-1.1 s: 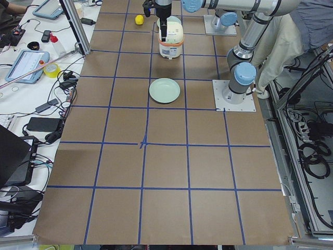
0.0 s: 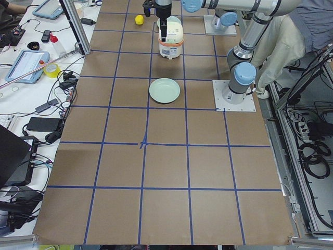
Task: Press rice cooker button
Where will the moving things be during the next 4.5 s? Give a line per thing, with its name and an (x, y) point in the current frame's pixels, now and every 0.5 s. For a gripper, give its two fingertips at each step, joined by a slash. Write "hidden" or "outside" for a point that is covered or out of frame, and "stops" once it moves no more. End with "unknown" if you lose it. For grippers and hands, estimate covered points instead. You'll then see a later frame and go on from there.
right gripper: (164, 14)/(164, 14) (165, 14)/(165, 14) (166, 15)/(166, 15) (168, 18)/(168, 17) (170, 20)/(170, 20) (170, 23)/(170, 22) (170, 23)/(170, 22) (169, 19)/(169, 19) (168, 15)/(168, 15) (165, 14)/(165, 14)

